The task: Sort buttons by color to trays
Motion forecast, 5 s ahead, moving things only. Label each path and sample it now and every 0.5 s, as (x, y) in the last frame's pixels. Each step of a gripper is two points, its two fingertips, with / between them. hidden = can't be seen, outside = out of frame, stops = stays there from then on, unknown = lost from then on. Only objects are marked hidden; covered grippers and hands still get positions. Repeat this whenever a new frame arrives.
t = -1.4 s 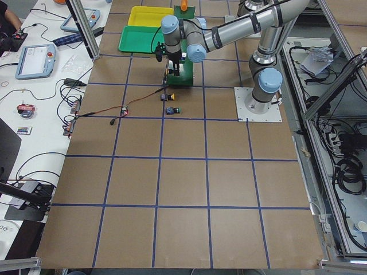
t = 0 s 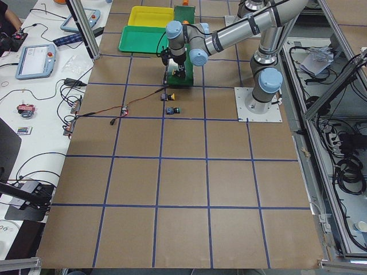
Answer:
green push button: (173, 110) (173, 110) (173, 110) (173, 110) (173, 110) (173, 110) (172, 104) (172, 93) (171, 81) (176, 77) (179, 74)
yellow push button: (179, 73) (179, 71) (180, 69) hidden hidden hidden (180, 60) (180, 57) (180, 55) (180, 53) (181, 50)
orange cylinder: (183, 26) (183, 25) (183, 23) (183, 22) (183, 20) (183, 18) (183, 16) (183, 14) (183, 13) (184, 11) (184, 9)
robot's left gripper: (183, 77)/(181, 67) (177, 73)/(175, 61) (172, 91)/(171, 78) (172, 106)/(172, 92) (172, 113)/(172, 100) (172, 117)/(172, 104) (173, 115)/(172, 108) (168, 108)/(168, 102) (170, 86)/(169, 80) (176, 76)/(176, 71) (178, 78)/(178, 73)
robot's right gripper: outside outside outside outside outside outside outside outside (178, 5)/outside (180, 13)/(181, 7) (179, 19)/(179, 14)

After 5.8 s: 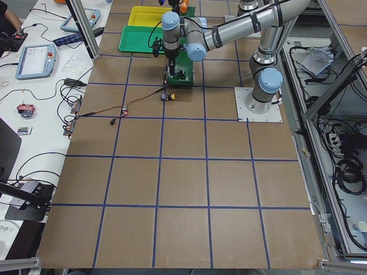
yellow push button: (168, 97) (168, 97) (168, 97) (168, 97) (168, 96) (167, 95) (167, 92) (168, 80) (174, 77) (179, 74) (180, 74)
green push button: hidden hidden (183, 24) (178, 18) (170, 21) (160, 29) (153, 35) hidden hidden (153, 35) (153, 35)
yellow push button: (181, 46) (181, 44) (181, 42) (181, 40) (181, 38) (182, 36) (182, 34) hidden hidden hidden hidden
orange cylinder: (184, 6) (184, 5) (184, 4) (185, 3) (189, 4) (193, 6) stops
robot's left gripper: (173, 75)/(173, 63) (167, 90)/(167, 77) (165, 98)/(164, 86) (167, 101)/(165, 88) (167, 103)/(166, 90) (167, 102)/(166, 91) (165, 98)/(164, 92) (166, 85)/(166, 79) (176, 76)/(176, 70) (178, 78)/(179, 72) (179, 78)/(179, 73)
robot's right gripper: (177, 25)/(179, 20) (179, 27)/(181, 22) (182, 28)/(183, 24) (179, 22)/(180, 19) (161, 21)/(162, 19) (152, 34)/(153, 31) (152, 30)/(154, 24) (164, 23)/(166, 17) (176, 23)/(177, 16) (179, 26)/(180, 20) (182, 28)/(184, 22)

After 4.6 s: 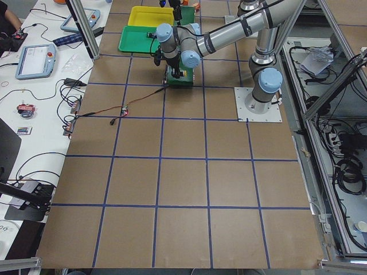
green push button: hidden hidden hidden (181, 45) (181, 43) (181, 41) (181, 39) (182, 36) (182, 34) hidden hidden
yellow push button: (179, 73) (180, 75) (180, 74) (180, 72) (180, 70) (180, 67) (181, 64) (181, 62) (181, 60) (181, 57) (181, 55)
robot's left gripper: (178, 78)/(179, 73) (179, 78)/(179, 73) (176, 77)/(176, 64) (173, 62)/(175, 50) (181, 50)/(181, 38) (182, 49)/(182, 38) (182, 50)/(182, 38) stops
robot's right gripper: (179, 26)/(181, 20) (182, 28)/(184, 23) (184, 29)/(185, 24) (180, 22)/(181, 19) (165, 14)/(166, 11) (163, 14)/(163, 11) (161, 13)/(162, 7) (171, 8)/(171, 2) (180, 15)/(181, 10) (180, 20)/(181, 16) (180, 21)/(181, 18)

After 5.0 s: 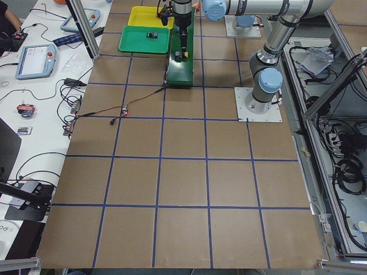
green push button: hidden hidden hidden hidden hidden hidden hidden hidden (154, 34) (154, 39) (154, 42)
yellow push button: (181, 55) (181, 53) (182, 50) (182, 48) (182, 46) (182, 43) (182, 41) (182, 39) (182, 37) (182, 35) (182, 33)
robot's right gripper: (180, 21)/(181, 18) (180, 22)/(181, 18) (180, 22)/(181, 18) (180, 22)/(182, 18) (181, 23)/(182, 18) (181, 23)/(183, 19) (181, 21)/(182, 18) (170, 14)/(171, 11) (155, 30)/(156, 27) (153, 36)/(155, 30) (161, 21)/(162, 14)

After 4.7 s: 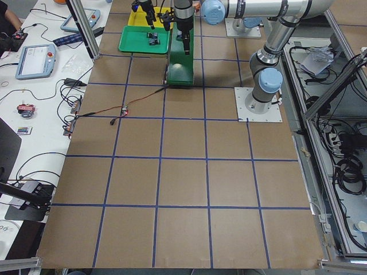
robot's right gripper: (153, 31)/(155, 24) (168, 18)/(169, 11) (178, 16)/(179, 10) (179, 17)/(180, 11) (180, 19)/(182, 14) (181, 20)/(182, 15) (180, 20)/(182, 15) (180, 20)/(182, 16) (181, 22)/(182, 17) (180, 20)/(181, 18) (172, 11)/(173, 9)

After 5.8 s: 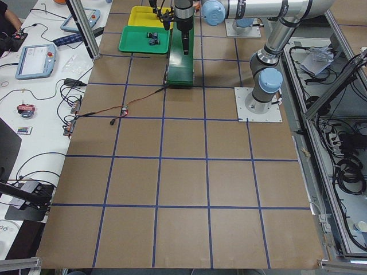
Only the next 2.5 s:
yellow push button: (158, 11) (157, 15) (157, 18) stops
robot's right gripper: (155, 13)/(156, 11) (155, 6)/(157, 0) outside outside outside outside

